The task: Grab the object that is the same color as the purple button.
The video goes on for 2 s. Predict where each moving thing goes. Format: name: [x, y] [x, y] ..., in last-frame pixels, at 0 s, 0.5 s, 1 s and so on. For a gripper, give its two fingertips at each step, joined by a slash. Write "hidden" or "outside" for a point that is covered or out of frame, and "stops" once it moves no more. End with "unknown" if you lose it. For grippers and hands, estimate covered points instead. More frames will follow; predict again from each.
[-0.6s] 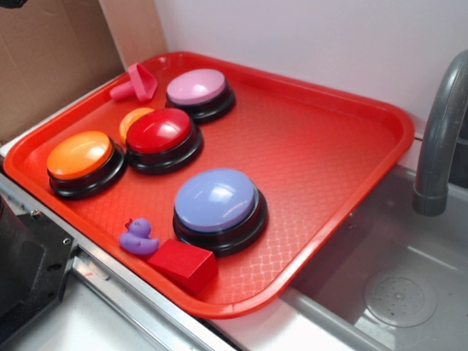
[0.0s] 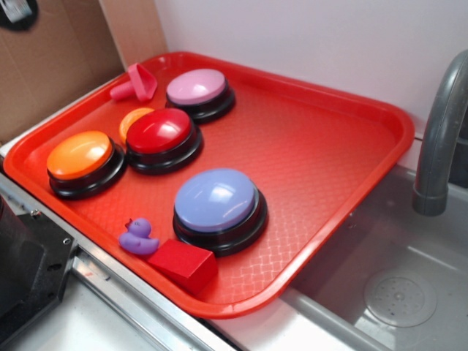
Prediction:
black robot gripper: [20, 27]/[0, 7] [102, 124]/[58, 102] [157, 227]/[121, 197] [149, 257]/[117, 227] [141, 258]/[113, 233]

